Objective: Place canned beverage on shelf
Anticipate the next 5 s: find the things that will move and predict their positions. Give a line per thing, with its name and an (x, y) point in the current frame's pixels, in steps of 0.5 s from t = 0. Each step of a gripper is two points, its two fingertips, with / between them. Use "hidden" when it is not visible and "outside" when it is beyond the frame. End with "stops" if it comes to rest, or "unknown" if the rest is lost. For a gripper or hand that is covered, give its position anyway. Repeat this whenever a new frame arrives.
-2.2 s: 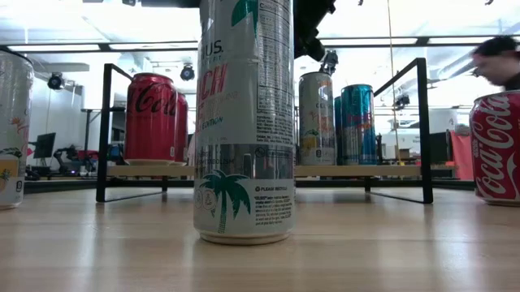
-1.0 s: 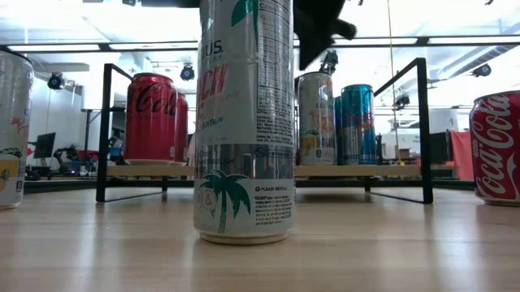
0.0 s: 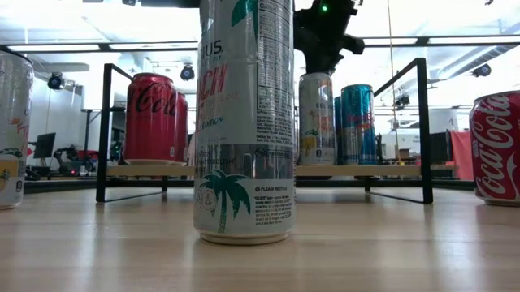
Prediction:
robot's left gripper: (201, 2)/(205, 4) (201, 2)/(205, 4) (201, 2)/(205, 4) (201, 2)/(205, 4) (201, 2)/(205, 4) (201, 2)/(205, 4) outside outside outside outside outside
robot's right gripper: (310, 86)/(310, 86) (305, 84)/(306, 84) (301, 65)/(302, 65) (309, 74)/(309, 74) (310, 76)/(310, 76) (304, 51)/(304, 52) outside/(324, 0) outside outside outside outside

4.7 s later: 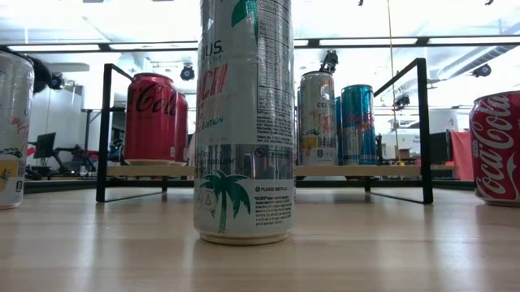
Celsius Peach Vibe can: (245, 107) (245, 107) (245, 107) (251, 89) (260, 67) (262, 62) (254, 82) (248, 99) (248, 104) stops
robot's left gripper: outside outside (260, 3)/outside (264, 52)/outside (271, 39)/(285, 11) (264, 23)/(286, 9) (255, 56)/(277, 50) (249, 65)/(273, 61) (244, 67)/(272, 62) (239, 38)/(261, 35) (200, 3)/(213, 4)
robot's right gripper: outside outside outside outside outside outside outside outside outside outside (301, 9)/(301, 9)

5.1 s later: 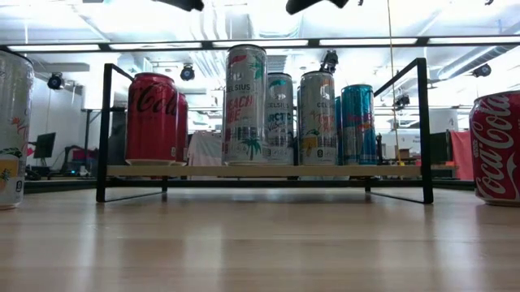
Celsius Peach Vibe can: (245, 105) (244, 105) (244, 105) (240, 108) (233, 111) (228, 112) (227, 113) (227, 113) (230, 115) (231, 116) (234, 117)
robot's left gripper: (191, 6)/(201, 6) outside outside outside stops
robot's right gripper: (288, 13)/(288, 13) (253, 14)/(253, 14) (262, 33)/(262, 33) (259, 71)/(260, 71) (246, 62)/(247, 62) (241, 68)/(242, 69) (229, 45)/(229, 45) (219, 60)/(219, 61) (227, 68)/(227, 68) (230, 70)/(230, 70) (233, 70)/(233, 71)

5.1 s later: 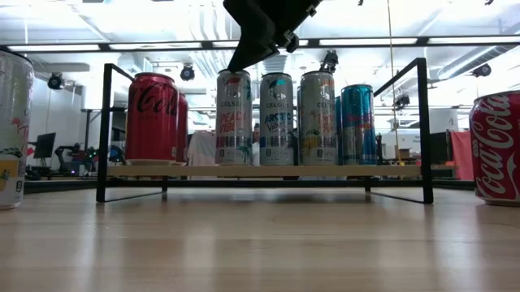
Celsius Tropical Vibe can: (3, 130) (3, 130) (3, 130) (3, 130) (3, 130) (3, 130) (3, 130) (4, 130) (49, 98) (122, 45) (189, 2)
robot's left gripper: outside outside outside outside (76, 33)/(76, 33) (42, 22)/(41, 21) (29, 45)/outside (32, 69)/outside (18, 95)/outside (80, 12)/outside outside
robot's right gripper: (233, 71)/(234, 71) (234, 72)/(234, 72) (246, 5)/(246, 5) outside outside outside outside outside outside outside outside

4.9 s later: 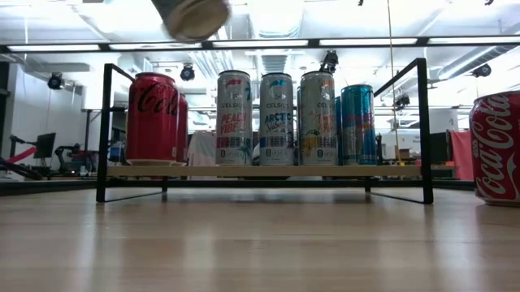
Celsius Tropical Vibe can: (180, 2) (224, 1) (267, 0) (291, 2) (288, 9) (285, 15) (298, 19) (310, 35) (319, 58) (310, 68) (303, 79)
robot's right gripper: outside outside outside outside outside (276, 1)/(280, 25) (272, 8)/(290, 25) (300, 26)/(323, 41) (307, 55)/(330, 67) (290, 64)/(317, 72) (286, 71)/(312, 76)

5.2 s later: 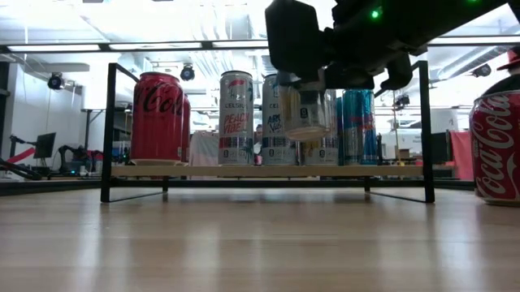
Celsius Tropical Vibe can: (302, 83) (303, 24) hidden hidden hidden hidden hidden hidden hidden hidden hidden
robot's right gripper: (285, 78)/(311, 81) (272, 15)/(300, 23) outside outside outside outside outside outside outside outside outside

